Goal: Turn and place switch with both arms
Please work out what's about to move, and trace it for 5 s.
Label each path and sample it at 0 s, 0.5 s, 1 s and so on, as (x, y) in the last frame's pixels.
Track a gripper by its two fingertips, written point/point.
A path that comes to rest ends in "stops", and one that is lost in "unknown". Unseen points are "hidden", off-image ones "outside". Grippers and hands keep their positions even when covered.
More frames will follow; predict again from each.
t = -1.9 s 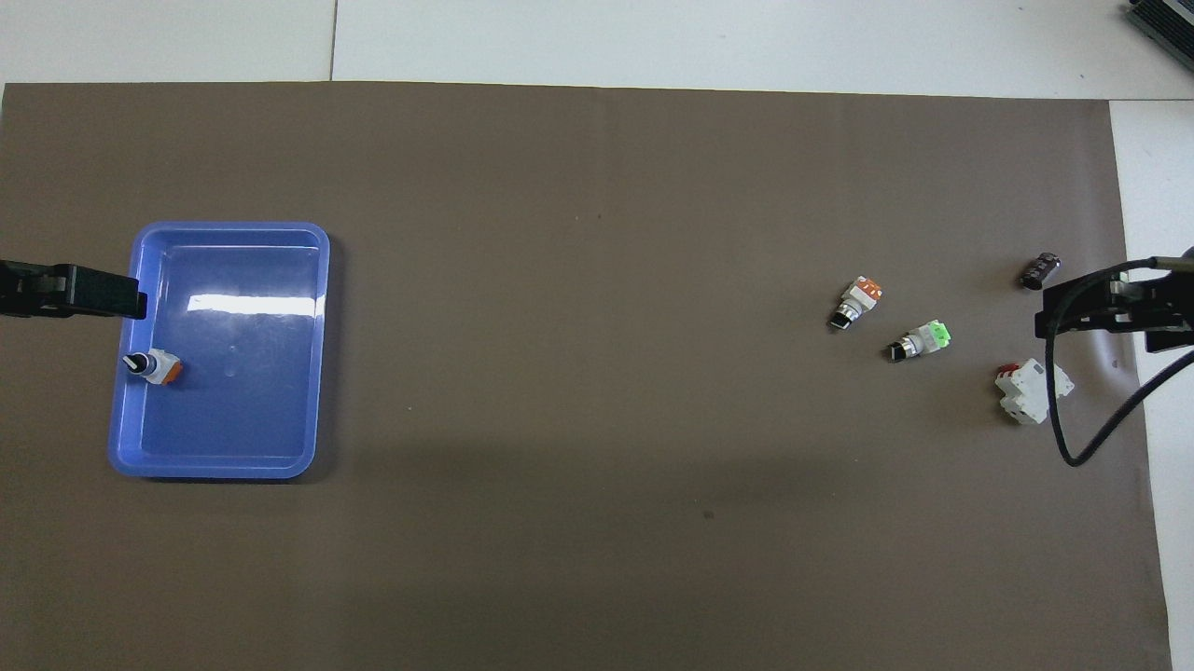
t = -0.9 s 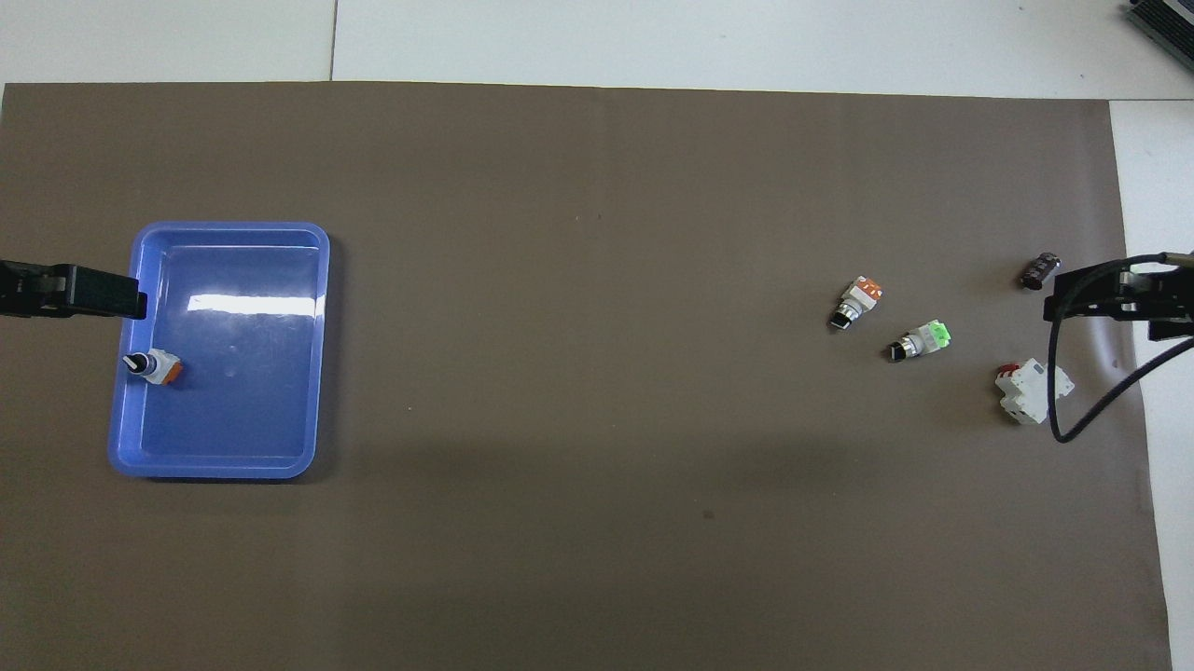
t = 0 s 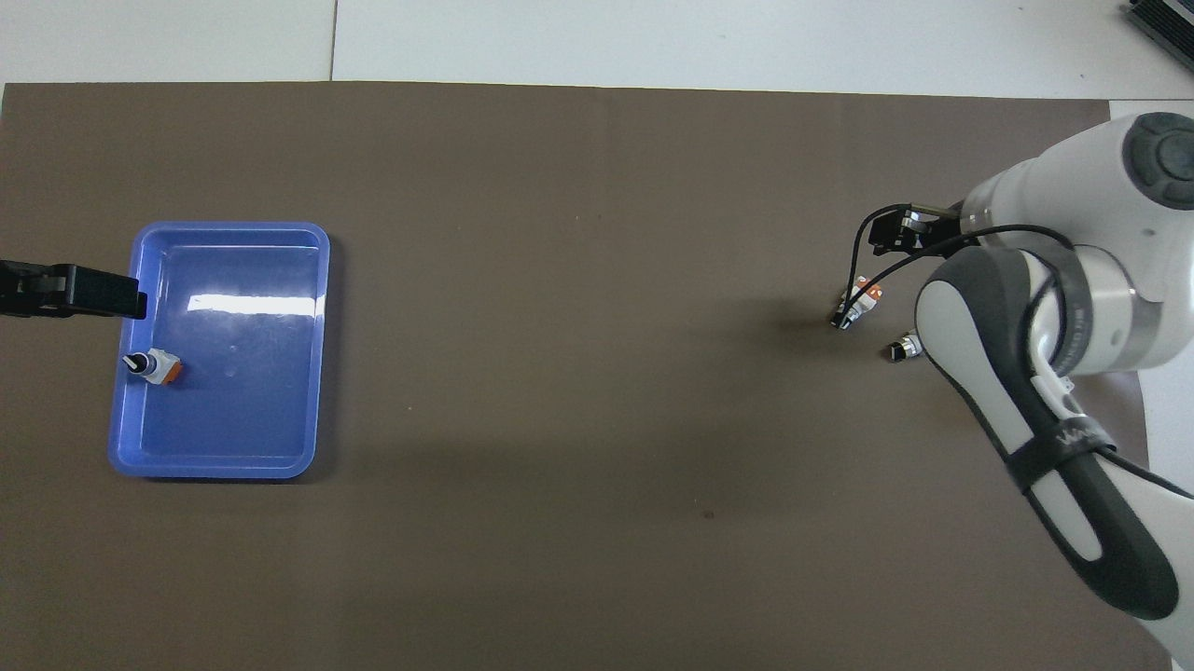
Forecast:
orange and white switch with black knob: (856, 302) (856, 302) hidden hidden hidden (735, 257) (672, 270) (565, 292) (507, 302) stops
robot's left gripper: (130, 304)/(21, 303) (130, 304)/(21, 303) (130, 304)/(21, 303) (130, 304)/(21, 303) (130, 304)/(21, 303) (130, 304)/(21, 303) (130, 304)/(21, 303) (165, 307)/(57, 301) (292, 299)/(217, 303) (419, 282)/(379, 302) (434, 278)/(418, 297)
robot's right gripper: (945, 267)/(874, 247) (891, 288)/(828, 268) (879, 297)/(822, 275) (870, 297)/(826, 279) (849, 300)/(825, 287) (801, 281)/(786, 257) (674, 280)/(665, 246) (560, 328)/(559, 288) (504, 336)/(509, 295) stops

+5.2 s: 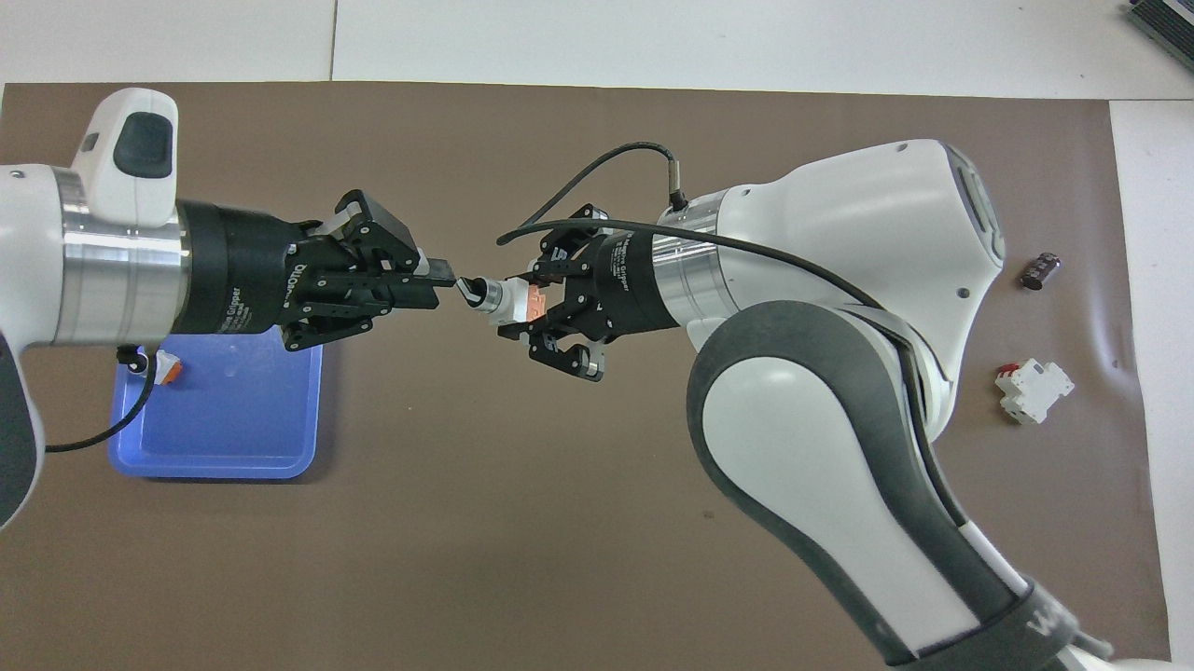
orange and white switch with black knob: (504, 298) (504, 298) (507, 296) (511, 295) (511, 296) (510, 300) (508, 306) (505, 312) (497, 314) (491, 313) (431, 319)
robot's left gripper: (441, 271)/(425, 292) (465, 278)/(447, 302) (480, 276)/(466, 297) (475, 283)/(470, 291) (475, 284)/(470, 292) (474, 285)/(471, 295) (470, 291)/(470, 302) (465, 297)/(468, 307) (453, 296)/(459, 302) (444, 296)/(452, 301) (402, 294)/(409, 299)

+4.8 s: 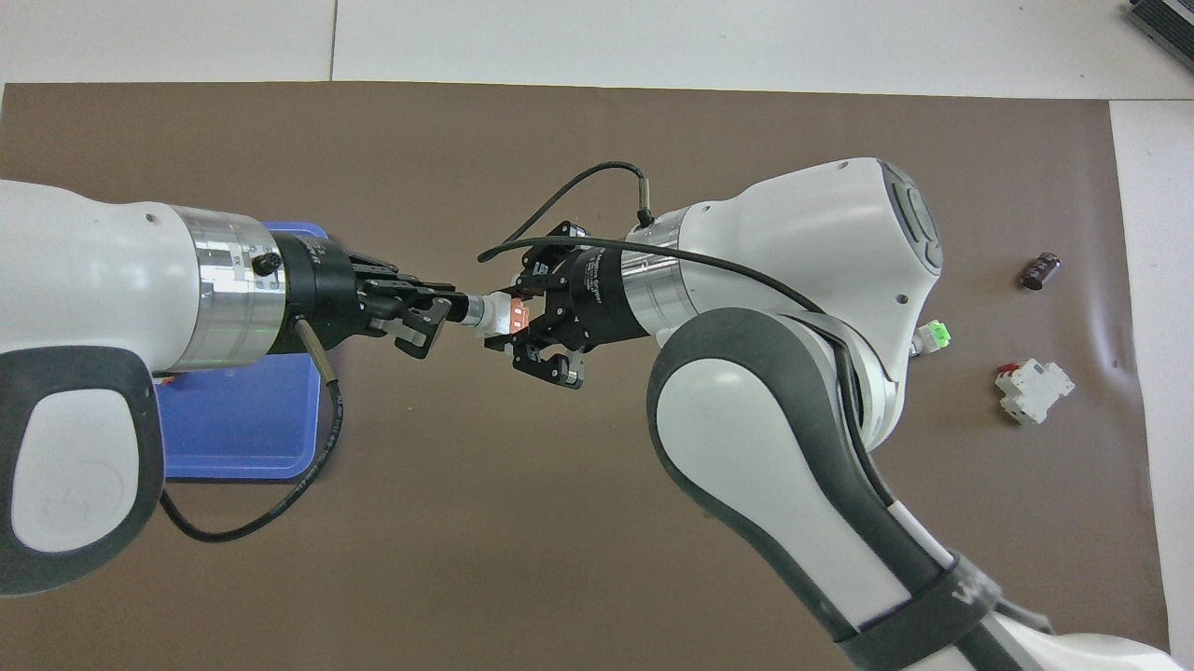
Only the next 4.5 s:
orange and white switch with black knob: (491, 313) (369, 325) (248, 337) (204, 343) (205, 348) (198, 354) stops
robot's left gripper: (444, 296)/(452, 301) (363, 307)/(370, 312) (215, 326)/(221, 332) (173, 332)/(177, 340) (166, 333)/(173, 362) (202, 237)/(202, 294) (244, 219)/(199, 256) (143, 254)/(71, 261) (124, 292)/(8, 288) (139, 281)/(26, 270)
robot's right gripper: (492, 342)/(495, 302) (521, 357)/(528, 256) (665, 394)/(618, 302) (860, 330)/(780, 277) (1021, 290)/(928, 258) (1055, 293)/(959, 262) (1133, 302)/(1035, 280) (1133, 317)/(1033, 298) (1140, 323)/(1038, 305) (1138, 329)/(1036, 311)

